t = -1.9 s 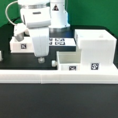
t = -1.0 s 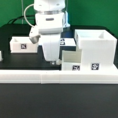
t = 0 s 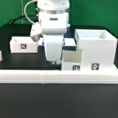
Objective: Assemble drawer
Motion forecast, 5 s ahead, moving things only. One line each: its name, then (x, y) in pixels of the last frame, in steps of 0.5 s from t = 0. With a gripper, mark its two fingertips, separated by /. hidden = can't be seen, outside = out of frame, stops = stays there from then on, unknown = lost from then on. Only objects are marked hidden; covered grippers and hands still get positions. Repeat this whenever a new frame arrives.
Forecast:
white drawer with knob: (74, 61) (74, 62) (74, 62) (81, 62) (83, 62) (83, 62) (83, 62) (83, 62) (84, 62) (86, 62) (86, 62)
gripper: (53, 63)/(53, 53) (53, 64)/(54, 53) (53, 63)/(54, 51) (64, 63)/(64, 51) (60, 62)/(60, 50) (62, 59)/(63, 47) (64, 60)/(64, 48) (60, 61)/(61, 49) (64, 62)/(66, 49) (64, 62)/(62, 49) (60, 62)/(58, 49)

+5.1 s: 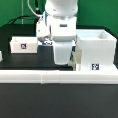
white drawer with knob: (24, 45) (24, 45) (24, 45) (24, 45) (24, 45) (24, 45) (24, 45) (24, 45) (24, 45) (26, 45) (27, 45)
gripper: (59, 62)/(57, 49) (42, 49)/(43, 40) (38, 41)/(42, 34) (35, 41)/(43, 35) (27, 33)/(42, 31) (26, 33)/(43, 32) (29, 40)/(45, 39) (29, 45)/(45, 44) (32, 46)/(43, 45) (37, 45)/(38, 45) (37, 45)/(38, 45)

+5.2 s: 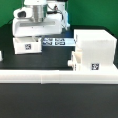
white drawer with knob: (27, 45) (37, 43) (41, 44) (43, 46) (47, 46) (50, 47) (57, 49) (59, 50) (62, 50) (65, 51) (66, 51)
gripper: (38, 45)/(39, 44) (47, 42)/(48, 42) (51, 42)/(52, 42) (50, 43)/(51, 43) (47, 42)/(47, 42) (46, 43)/(46, 43) (50, 46)/(50, 46) (53, 46)/(53, 46) (53, 47)/(53, 46) (55, 47)/(55, 47) (55, 47)/(55, 47)

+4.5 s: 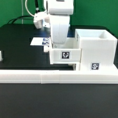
white drawer with knob: (65, 51) (66, 51) (67, 51) (67, 51) (68, 51) (66, 51) (66, 51) (66, 51) (68, 51) (71, 51) (71, 51)
gripper: (55, 47)/(55, 47) (55, 47)/(55, 47) (58, 48)/(58, 47) (58, 48)/(58, 47) (58, 47)/(58, 47) (60, 48)/(60, 48) (60, 48)/(60, 48) (58, 48)/(58, 47) (59, 49)/(59, 48) (61, 50)/(60, 49) (62, 50)/(60, 44)

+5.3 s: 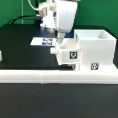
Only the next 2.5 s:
white drawer with knob: (71, 51) (71, 51) (71, 51) (74, 51) (82, 51) (86, 51)
gripper: (60, 42)/(58, 36) (43, 32)/(41, 26) (37, 44)/(33, 36) (45, 52)/(41, 43) (59, 52)/(55, 43) (63, 51)/(59, 42)

